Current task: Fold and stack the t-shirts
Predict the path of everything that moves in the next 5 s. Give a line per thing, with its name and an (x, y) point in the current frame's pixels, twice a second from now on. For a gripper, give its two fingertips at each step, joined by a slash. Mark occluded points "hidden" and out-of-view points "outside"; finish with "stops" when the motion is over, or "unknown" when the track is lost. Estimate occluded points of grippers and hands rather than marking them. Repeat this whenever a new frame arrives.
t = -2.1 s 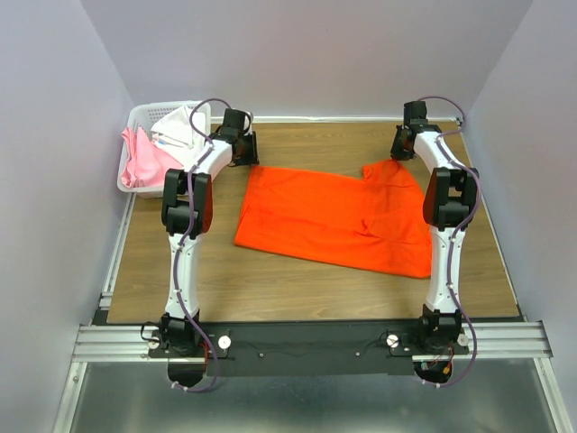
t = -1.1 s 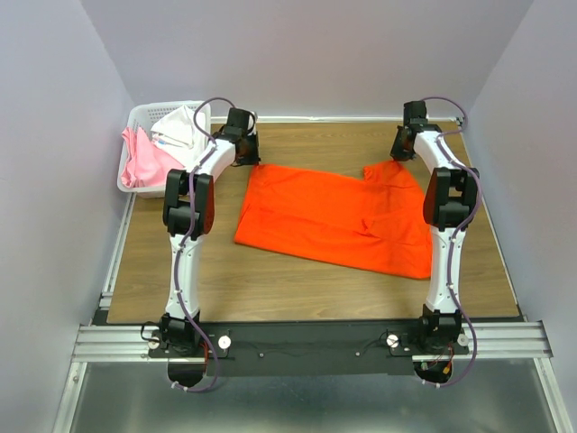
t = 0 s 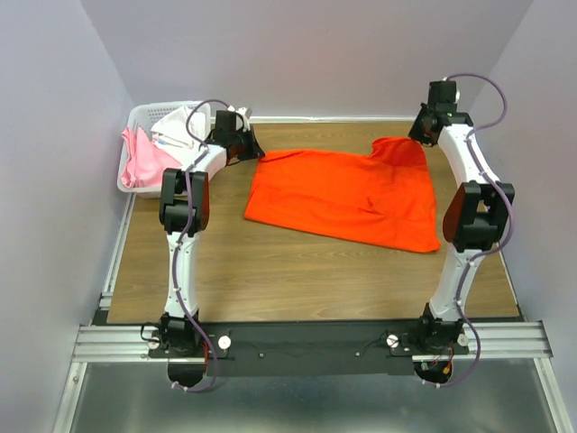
orange t-shirt: (347, 194) (345, 201) (343, 207) (342, 210) (341, 211) (341, 209) (341, 206) (336, 202) (329, 196) (326, 194) (324, 193)
robot's left gripper: (263, 154)/(263, 154) (257, 154)/(257, 154) (253, 170)/(253, 170) (249, 179)/(250, 179) (239, 175)/(246, 174) (258, 164)/(265, 163) (262, 189)/(268, 189) (257, 204)/(263, 205) (255, 206)/(261, 207) (266, 209)/(271, 210) (268, 224)/(273, 226)
robot's right gripper: (414, 137)/(414, 137) (413, 173)/(413, 173) (415, 188)/(415, 188) (410, 211)/(411, 211) (396, 204)/(411, 213) (390, 216)/(406, 225) (390, 214)/(408, 222) (381, 176)/(398, 184) (369, 159)/(385, 168) (369, 173)/(386, 182) (367, 168)/(383, 177)

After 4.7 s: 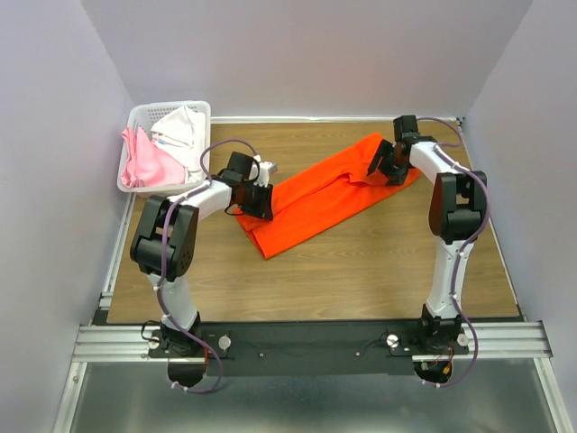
orange t-shirt: (326, 194) (323, 192) (329, 197) (338, 200) (342, 202) stops
robot's left gripper: (267, 217)/(272, 218) (275, 230)/(280, 231) (296, 244)/(301, 246) (329, 259)/(332, 261) (332, 227)/(336, 230) (305, 212)/(310, 214) (293, 229)/(299, 232) (288, 243)/(295, 246) (294, 243)/(300, 246) (295, 255)/(302, 258) (296, 270)/(303, 274)
robot's right gripper: (369, 176)/(385, 185) (365, 162)/(381, 171) (357, 152)/(373, 161) (352, 149)/(368, 157) (351, 149)/(368, 156) (357, 181)/(378, 187) (353, 246)/(374, 253) (351, 261)/(368, 268) (357, 272)/(368, 276) (361, 277)/(366, 279) (360, 277)/(365, 280)

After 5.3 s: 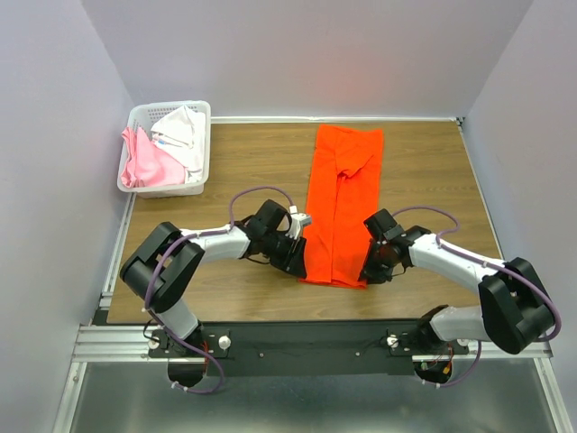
orange t-shirt: (342, 206) (342, 207) (343, 193) (344, 177) (347, 170) (350, 164) stops
robot's left gripper: (299, 273)/(307, 277) (304, 281)/(304, 281) (307, 238)/(307, 238) (311, 200)/(311, 200) (321, 172)/(321, 172) (317, 169)/(317, 169) (322, 158)/(331, 156) (313, 170)/(325, 170) (322, 190)/(334, 194) (314, 197)/(328, 201) (312, 196)/(326, 200)
robot's right gripper: (360, 278)/(365, 281) (363, 279)/(363, 279) (360, 247)/(360, 247) (362, 211)/(362, 211) (370, 184)/(370, 184) (375, 174)/(375, 174) (368, 159)/(382, 165) (363, 154)/(382, 162) (351, 170)/(369, 176) (349, 144)/(367, 150) (362, 170)/(382, 175)

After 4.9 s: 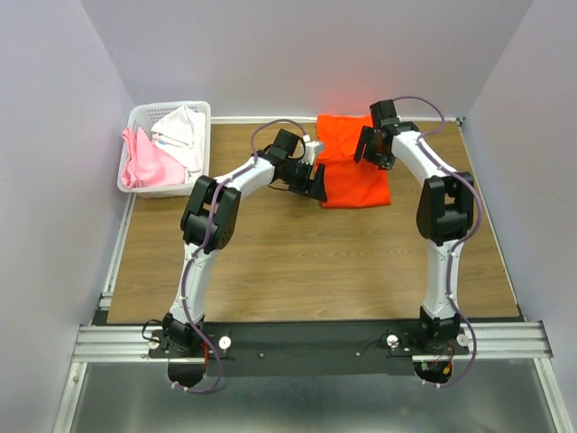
orange t-shirt: (352, 161) (352, 161) (352, 161) (352, 161) (352, 163) (353, 165) (353, 167) (352, 175) (343, 192) (337, 201) (337, 198)
robot's left gripper: (312, 196)/(326, 200) (312, 197)/(325, 201) (310, 200)/(324, 203) (311, 199)/(324, 202) (315, 199)/(326, 201) (320, 205)/(330, 206) (324, 209)/(324, 209) (310, 213)/(310, 213) (299, 220)/(299, 220) (294, 232)/(294, 232) (300, 217)/(300, 217)
robot's right gripper: (358, 162)/(377, 168) (373, 184)/(392, 190) (378, 195)/(392, 199) (382, 200)/(391, 204) (381, 203)/(386, 204) (380, 205)/(384, 207) (381, 208)/(381, 208) (381, 214)/(381, 214) (373, 227)/(373, 227) (370, 235)/(370, 235) (371, 210)/(371, 210)

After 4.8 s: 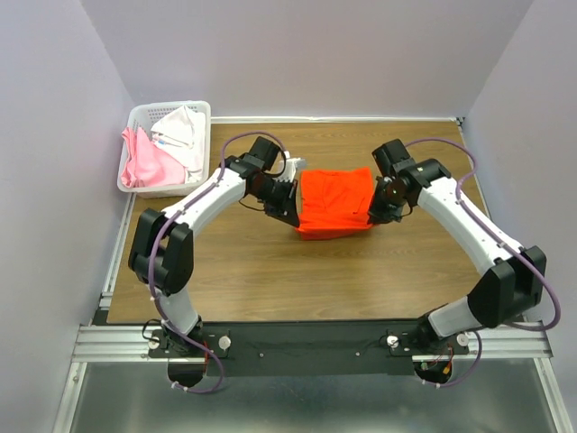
orange t-shirt: (335, 203) (339, 190) (342, 177) (340, 173) (333, 183) (322, 210) (316, 229) (318, 229) (327, 219) (333, 213) (334, 212)
robot's left gripper: (299, 225)/(299, 225) (305, 205)/(305, 205) (308, 182)/(308, 182) (309, 176)/(309, 176) (296, 205)/(296, 205) (279, 239)/(279, 239) (274, 247)/(274, 247) (279, 238)/(279, 238) (287, 218)/(287, 218) (274, 169)/(290, 164) (285, 182)/(301, 179)
robot's right gripper: (372, 222)/(372, 222) (372, 194)/(372, 194) (374, 172)/(374, 172) (373, 168)/(373, 168) (367, 204)/(367, 204) (353, 247)/(353, 247) (345, 266)/(345, 266) (350, 255)/(350, 255) (361, 224)/(361, 224) (350, 162)/(376, 169) (366, 191)/(390, 199)

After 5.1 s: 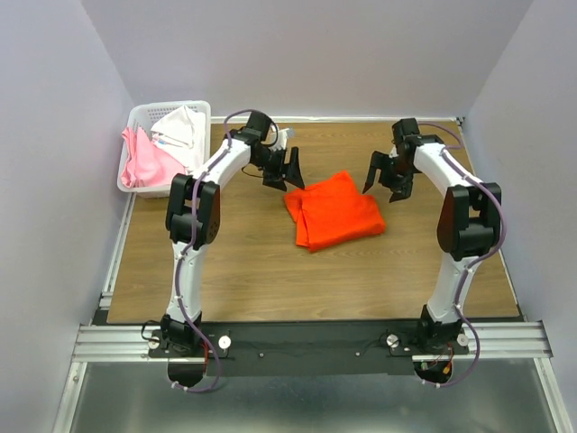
orange t-shirt: (334, 212) (334, 212) (334, 212) (334, 211) (330, 205) (323, 202) (316, 207) (311, 222) (309, 241) stops
robot's left gripper: (287, 189)/(303, 187) (291, 201)/(307, 200) (300, 206)/(313, 205) (311, 204)/(311, 204) (303, 193)/(303, 193) (297, 190)/(297, 190) (288, 201)/(288, 201) (274, 246)/(279, 247) (270, 242)/(281, 244) (287, 213)/(298, 214) (299, 181)/(310, 183)
robot's right gripper: (365, 192)/(388, 201) (362, 199)/(379, 206) (361, 199)/(371, 203) (366, 203)/(366, 203) (368, 188)/(368, 188) (351, 179)/(351, 179) (345, 207)/(345, 207) (341, 251)/(344, 252) (334, 249)/(352, 252) (328, 245)/(343, 246) (331, 215)/(347, 216)

